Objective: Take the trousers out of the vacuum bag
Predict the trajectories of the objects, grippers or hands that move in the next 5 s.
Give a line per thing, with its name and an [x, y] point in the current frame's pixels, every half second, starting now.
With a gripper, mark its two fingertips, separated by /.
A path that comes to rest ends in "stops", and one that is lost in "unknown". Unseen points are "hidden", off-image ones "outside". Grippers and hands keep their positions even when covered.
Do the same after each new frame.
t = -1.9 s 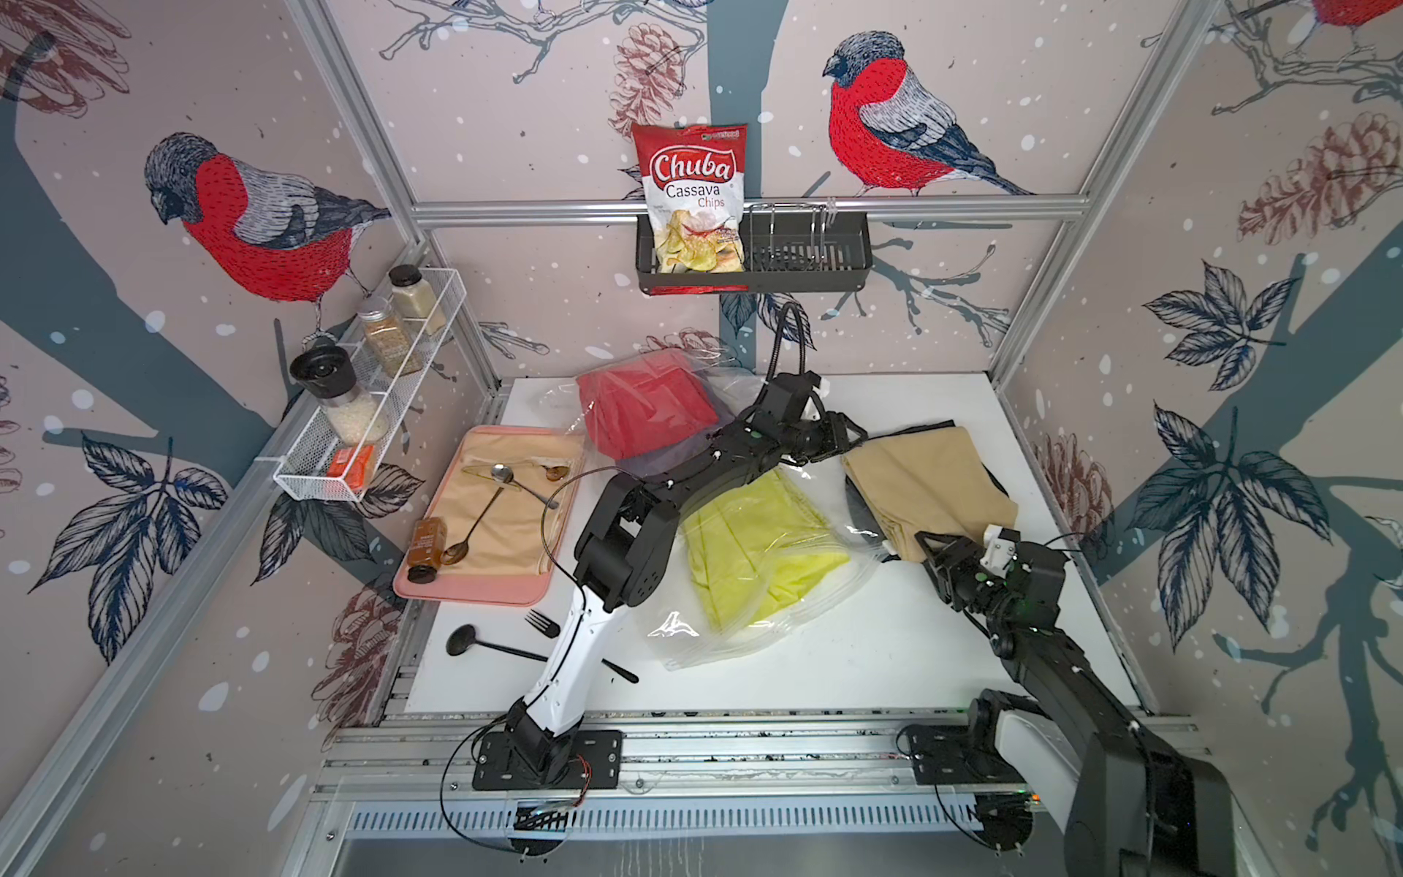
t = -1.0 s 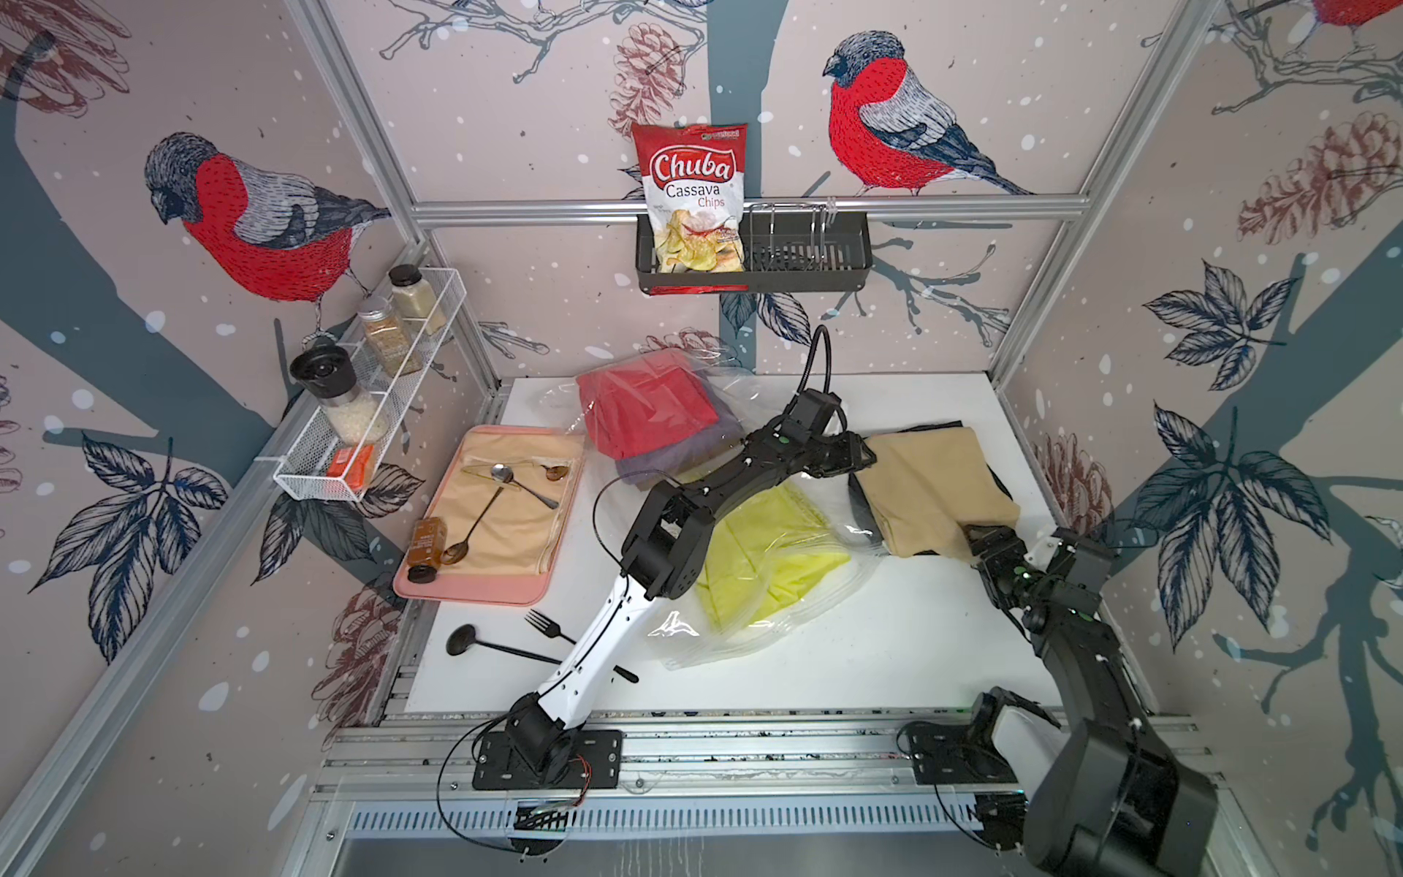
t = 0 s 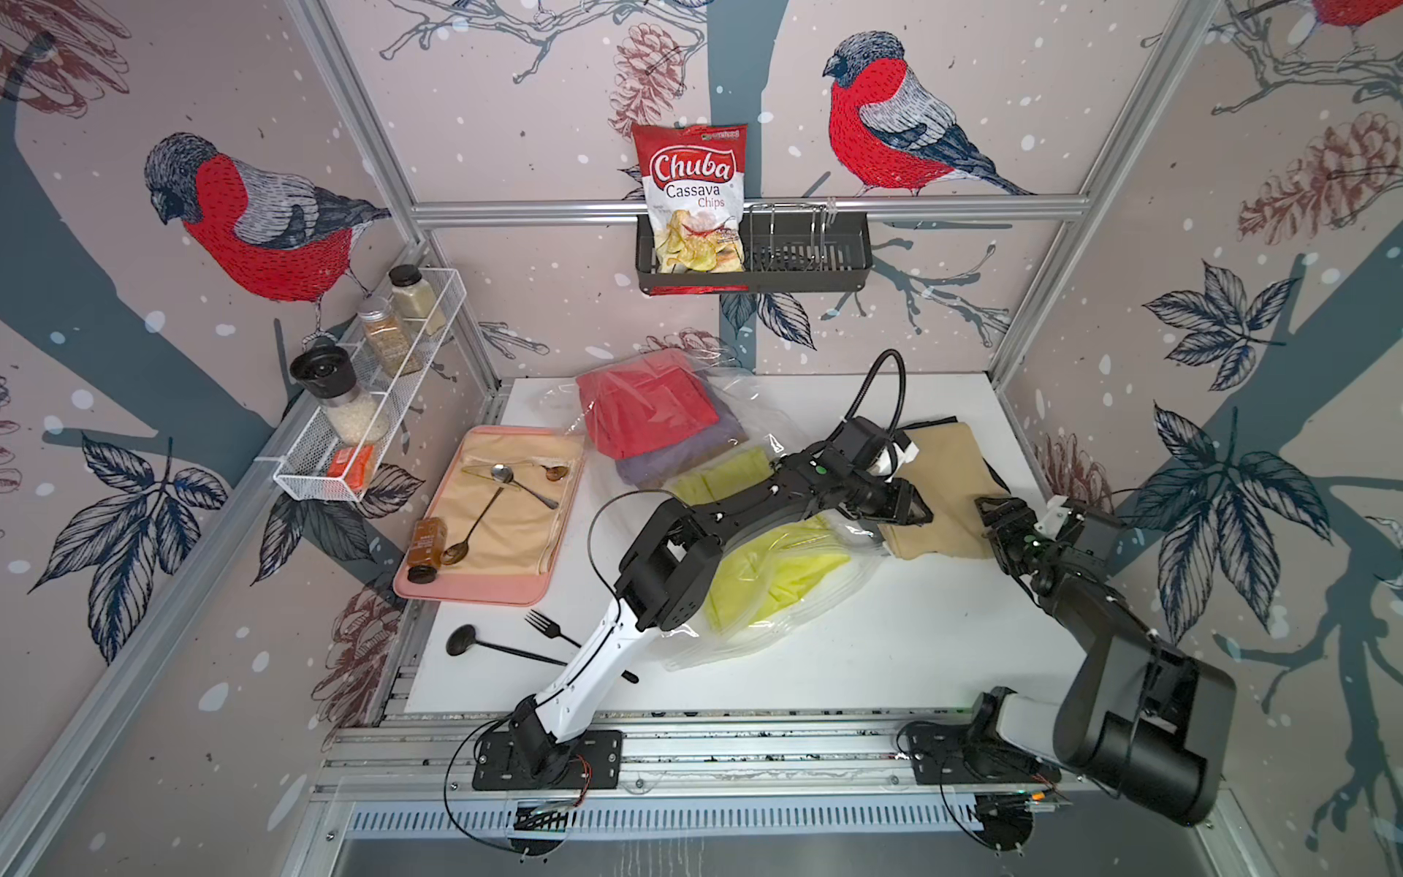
yellow trousers: [756, 544] [756, 544] [756, 544] [757, 544] [758, 544] [762, 547] [778, 557] [793, 566] [805, 571] stops
robot's left gripper: [916, 517]/[933, 519] [900, 518]/[919, 519] [823, 479]/[853, 482] [731, 499]/[777, 504] [717, 501]/[763, 508] [717, 505]/[762, 511] [718, 511]/[762, 516] [730, 511]/[773, 515] [764, 533]/[806, 542] [765, 534]/[806, 543] [760, 515]/[806, 528]
robot's right gripper: [978, 500]/[989, 531] [973, 493]/[986, 519] [899, 512]/[912, 528] [830, 578]/[842, 594] [797, 567]/[812, 586] [791, 564]/[805, 585] [807, 565]/[808, 567] [842, 586]/[844, 588] [863, 594]/[864, 596] [856, 584]/[873, 612] [840, 595]/[859, 621]

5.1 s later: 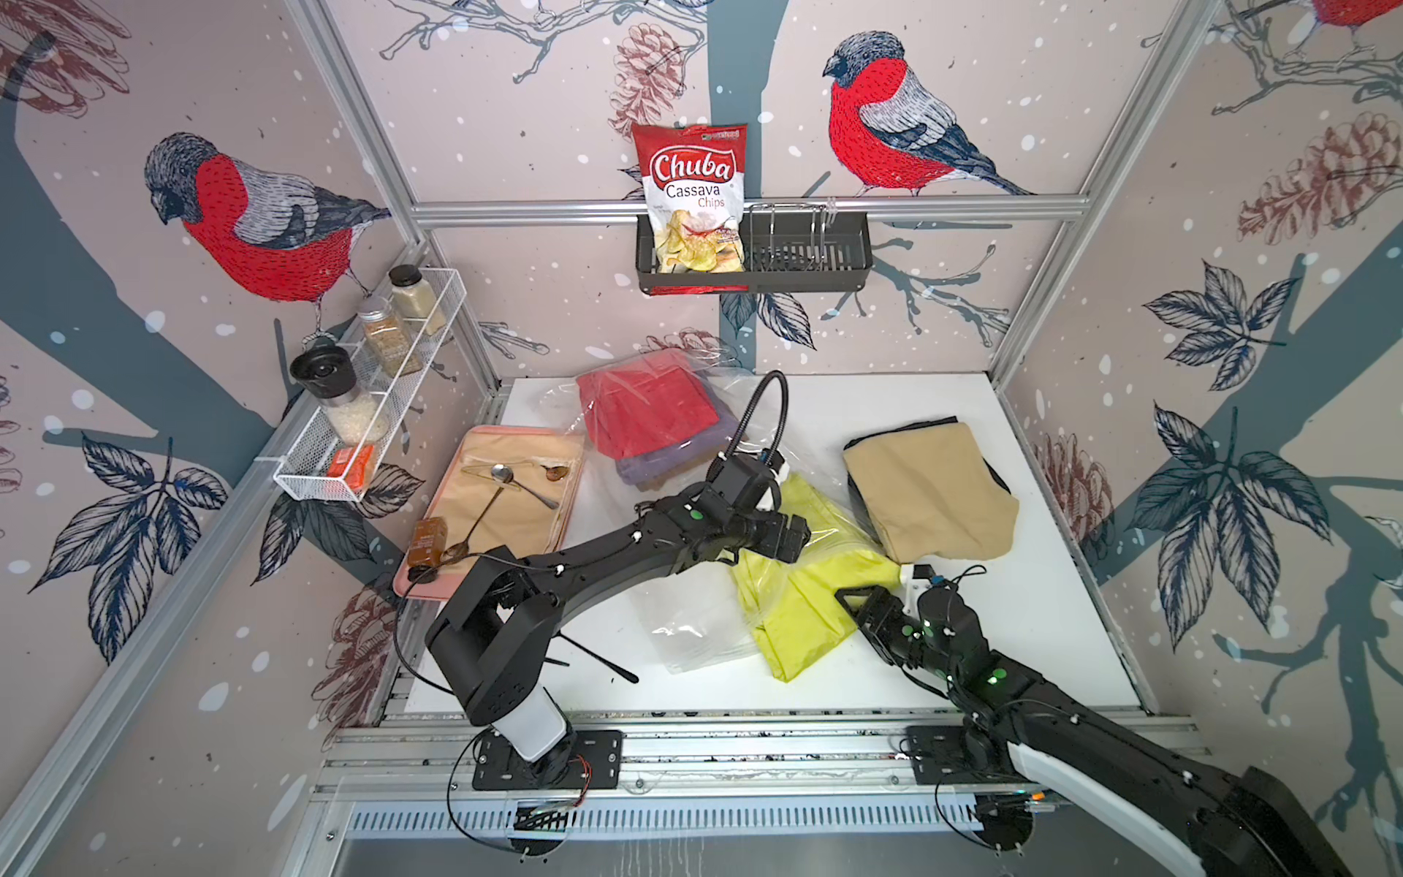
yellow trousers: [809, 572] [804, 572] [798, 575] [791, 577] [795, 578] [811, 580] [827, 577] [844, 568] [850, 555] [861, 532] [875, 506]
robot's left gripper: [762, 521]/[809, 538] [767, 543]/[812, 572] [793, 513]/[795, 514] [788, 513]/[790, 514] [767, 511]/[769, 511] [761, 506]/[763, 506] [760, 498]/[761, 499] [756, 505]/[757, 506] [756, 513]/[758, 514] stops
robot's right gripper: [837, 596]/[856, 622] [834, 597]/[852, 621] [828, 599]/[847, 624] [813, 599]/[829, 620] [828, 593]/[829, 595] [852, 585]/[853, 587] [865, 573]/[867, 575] [878, 550]/[879, 552] [881, 523]/[883, 526] [892, 492]/[894, 494] [909, 455]/[910, 457]

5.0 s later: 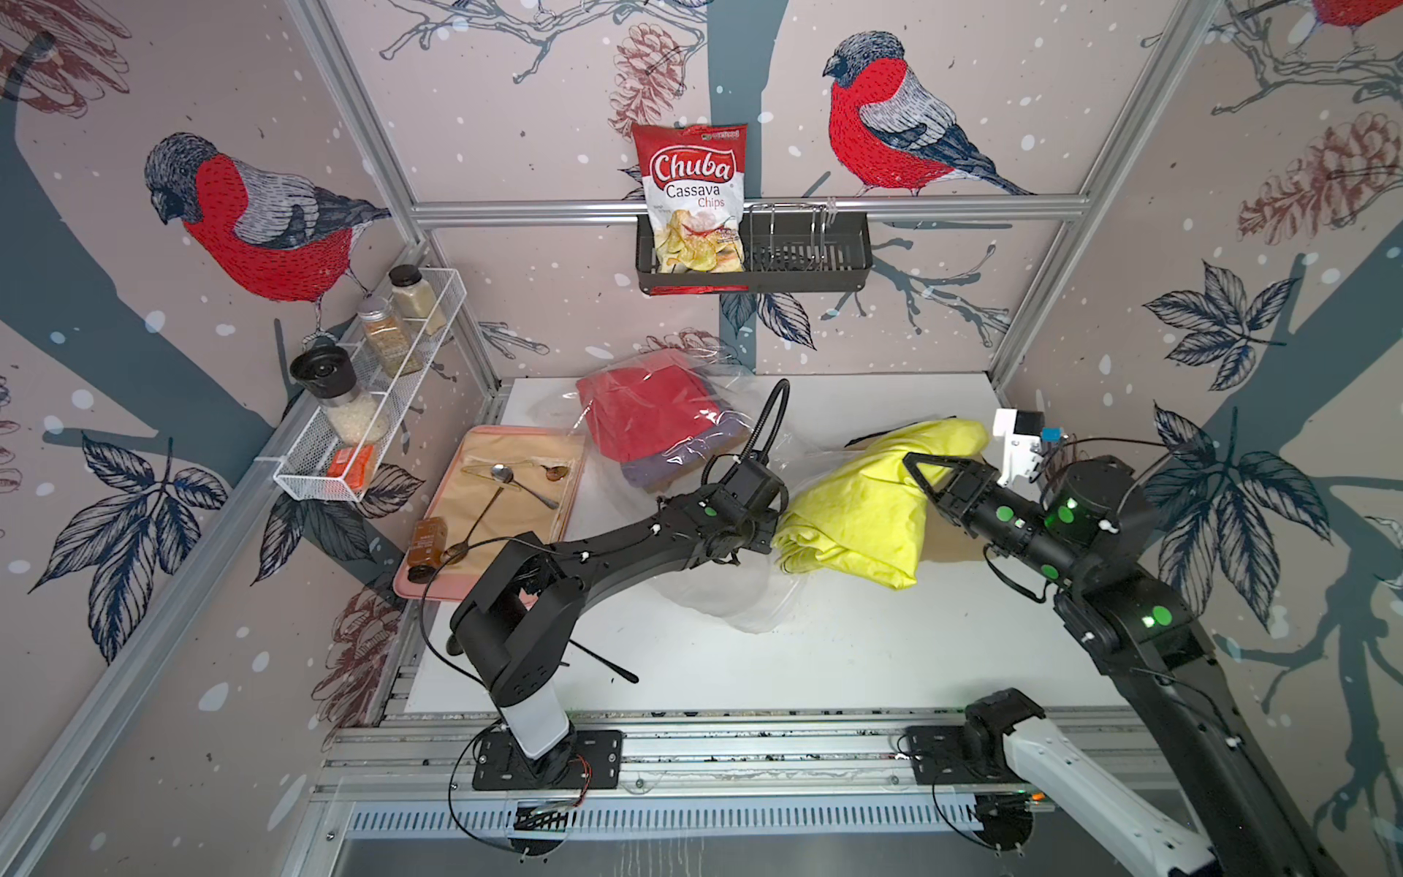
yellow trousers: [875, 506] [894, 456] [943, 417] [947, 415] [946, 397] [941, 382] [931, 384] [926, 399] [928, 430] [931, 461] [933, 476]
robot's left gripper: [756, 522]/[759, 523] [742, 517]/[760, 521] [761, 519]/[762, 520] [836, 532]/[837, 532] [865, 476]/[866, 476] [873, 458]/[874, 458] [864, 457]/[865, 457] [860, 465]/[860, 465] [852, 472]/[852, 472] [838, 479]/[839, 479] [848, 459]/[849, 459]
robot's right gripper: [909, 455]/[910, 457] [940, 409]/[941, 411] [973, 384]/[974, 387] [979, 382]/[979, 384] [979, 363]/[979, 366] [972, 341]/[972, 343] [962, 339]/[962, 341] [957, 369]/[957, 371] [965, 411]/[965, 413] [967, 472]/[967, 475] [965, 508]/[972, 526]

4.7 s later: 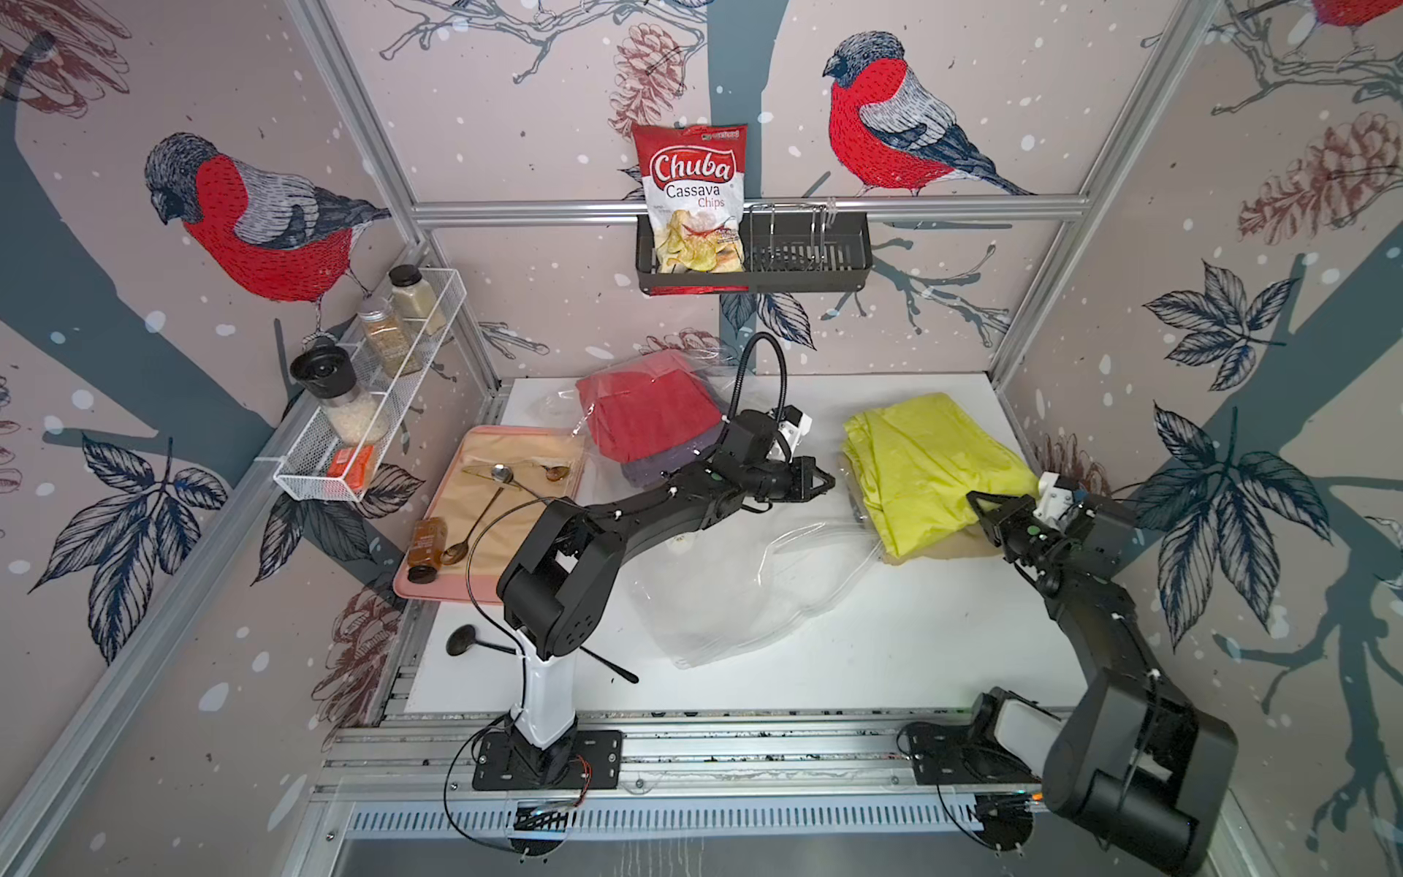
robot's left gripper: [834, 482]/[834, 482] [868, 455]/[869, 455] [914, 463]/[915, 463] [906, 484]/[907, 484] [901, 489]/[902, 489] [899, 463]/[901, 463] [897, 438]/[900, 438] [883, 445]/[886, 444] [881, 443]/[885, 442] [859, 415]/[875, 414] [755, 486]/[800, 500]
robot's right gripper: [969, 495]/[970, 498] [972, 505]/[987, 536] [1018, 512]/[1039, 554] [986, 445]/[1011, 476] [957, 471]/[978, 502] [967, 454]/[988, 484] [949, 408]/[973, 433] [932, 409]/[958, 433] [932, 413]/[958, 437] [913, 407]/[946, 425] [869, 456]/[904, 467]

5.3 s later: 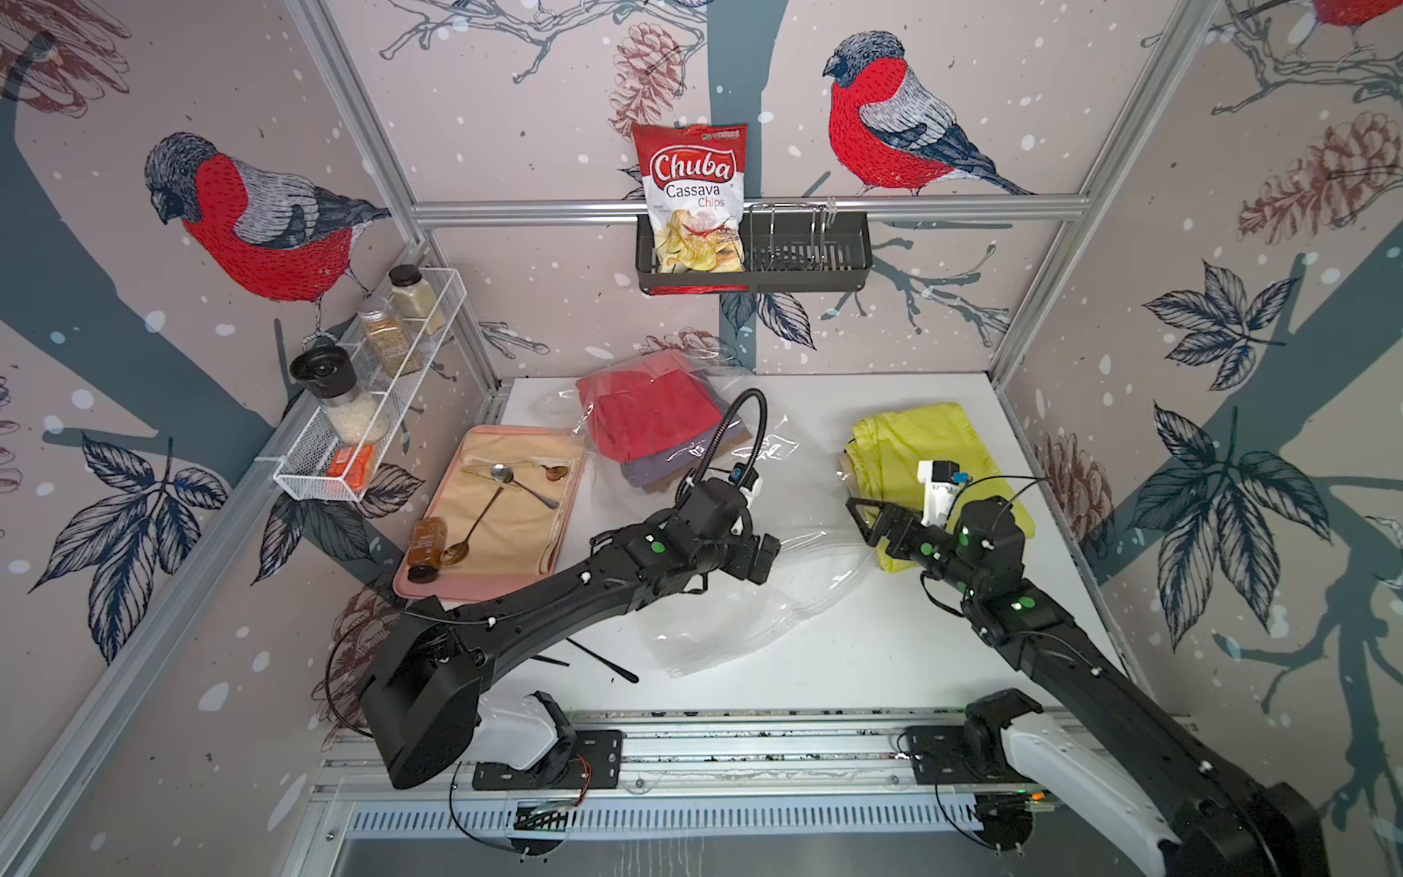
robot's left gripper: [727, 524]/[777, 547] [744, 547]/[791, 579] [759, 554]/[776, 565] [780, 516]/[781, 517] [776, 498]/[778, 499] [770, 482]/[772, 483] [787, 488]/[788, 489] [795, 484]/[797, 484] [749, 469]/[751, 470] [752, 472]/[754, 473] [758, 477]/[759, 478]
robot's right gripper: [848, 503]/[879, 510] [841, 539]/[869, 545] [833, 555]/[861, 558] [803, 587]/[824, 587] [771, 564]/[786, 565] [718, 548]/[729, 551] [710, 511]/[717, 518] [696, 475]/[702, 484] [685, 456]/[692, 466] [680, 446]/[686, 456] [674, 434]/[679, 444]

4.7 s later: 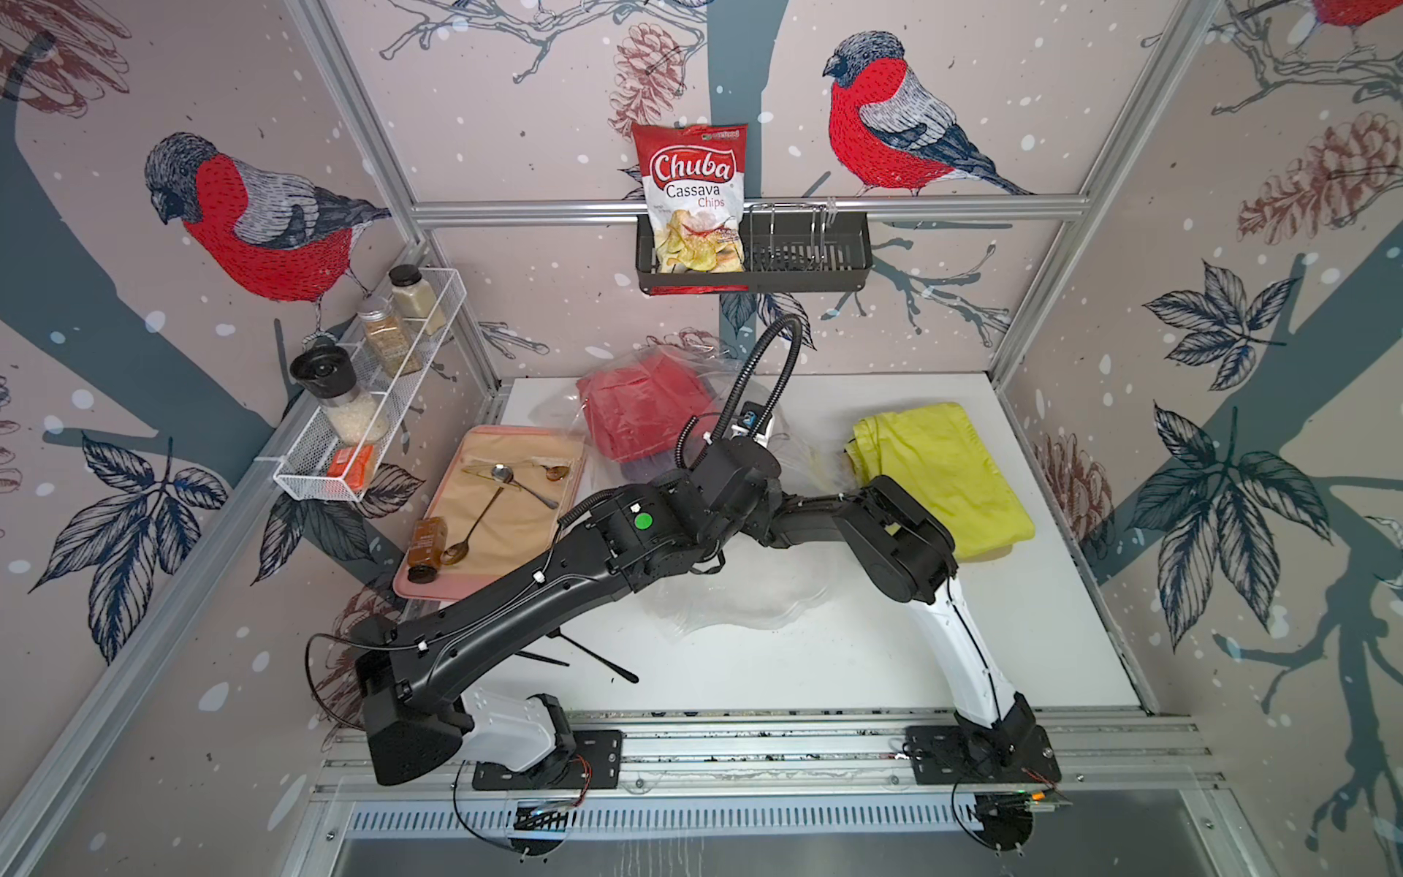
clear vacuum bag: [717, 491] [717, 491] [717, 491] [718, 491] [722, 494] [738, 506] [751, 515] [758, 512] [761, 500] [772, 524] [767, 528]
red folded garment: [649, 410] [649, 410] [649, 410] [650, 410] [654, 413] [666, 427] [675, 439] [683, 447] [693, 454] stops
grey-purple folded garment: [675, 438] [675, 438] [675, 438] [675, 438] [675, 438] hidden hidden hidden [719, 482] stops
robot's left gripper: [755, 475]/[757, 476] [758, 477]/[759, 478] [759, 477]/[760, 478] [759, 476]/[760, 477] [759, 475]/[760, 476] [760, 470]/[761, 470] [764, 471]/[765, 472] [703, 438]/[766, 452] [641, 445]/[700, 445] [714, 467]/[758, 497] [621, 444]/[670, 436]
robot's right gripper: [680, 438]/[685, 448] [671, 434]/[676, 443] [673, 433]/[678, 443] [674, 425]/[678, 434] [681, 428]/[682, 431] [702, 439]/[703, 441] [721, 466]/[722, 468] stops

